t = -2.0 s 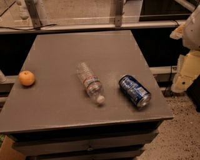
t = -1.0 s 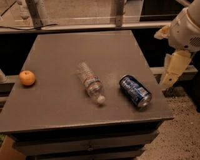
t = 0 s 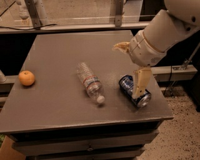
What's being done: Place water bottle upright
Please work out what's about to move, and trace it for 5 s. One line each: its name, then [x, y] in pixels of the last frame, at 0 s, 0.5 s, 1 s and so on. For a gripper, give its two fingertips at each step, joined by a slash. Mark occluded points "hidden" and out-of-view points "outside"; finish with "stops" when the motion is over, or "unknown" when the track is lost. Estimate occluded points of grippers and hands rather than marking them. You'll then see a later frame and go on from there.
robot gripper with yellow fingers: [112, 49]/[134, 98] [96, 49]/[128, 97] [86, 52]/[125, 95] [78, 55]/[124, 92] [71, 59]/[123, 89] [68, 71]/[122, 89] [63, 80]/[118, 89] [61, 84]/[113, 86] [64, 85]/[111, 84] [66, 86]/[109, 82] [77, 88]/[104, 84]

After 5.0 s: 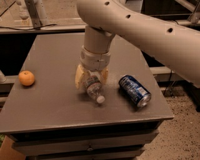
clear plastic water bottle: [90, 82] [89, 83] [90, 84] [88, 82] [86, 77] [85, 73] [85, 71] [86, 61] [86, 55] [85, 53] [85, 55]
robot gripper with yellow fingers: [77, 88]/[104, 84] [82, 90]/[102, 86] [82, 91]/[102, 87] [80, 90]/[99, 87] [76, 83]/[96, 85] [74, 78]/[95, 82] [73, 75]/[94, 80] [75, 61]/[94, 70] [76, 52]/[92, 65] [75, 48]/[90, 64] [77, 49]/[89, 66]

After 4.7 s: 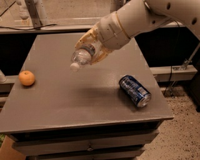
clear plastic water bottle: [85, 53] [85, 56] [86, 54] [88, 51] [91, 47] [96, 46] [99, 48] [99, 49] [99, 47] [101, 45] [101, 46]
robot gripper with yellow fingers: [75, 48]/[91, 64] [77, 49]/[88, 67] [81, 46]/[88, 66] [87, 41]/[89, 62] [92, 36]/[91, 58] [98, 34]/[95, 57] [102, 35]/[97, 59] [103, 36]/[97, 59] [103, 34]/[97, 54] [105, 33]/[100, 49] [104, 34]/[99, 50]

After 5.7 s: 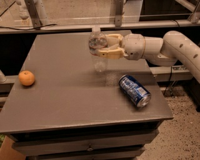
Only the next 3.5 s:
clear plastic water bottle: [99, 50] [96, 54] [94, 56] [94, 55] [96, 55] stops
robot gripper with yellow fingers: [102, 37]/[97, 53] [98, 41]/[94, 58] [96, 44]/[92, 60] [96, 44]/[91, 60] [98, 45]/[92, 60] [101, 44]/[94, 60] [105, 40]/[100, 64] [110, 38]/[104, 69]

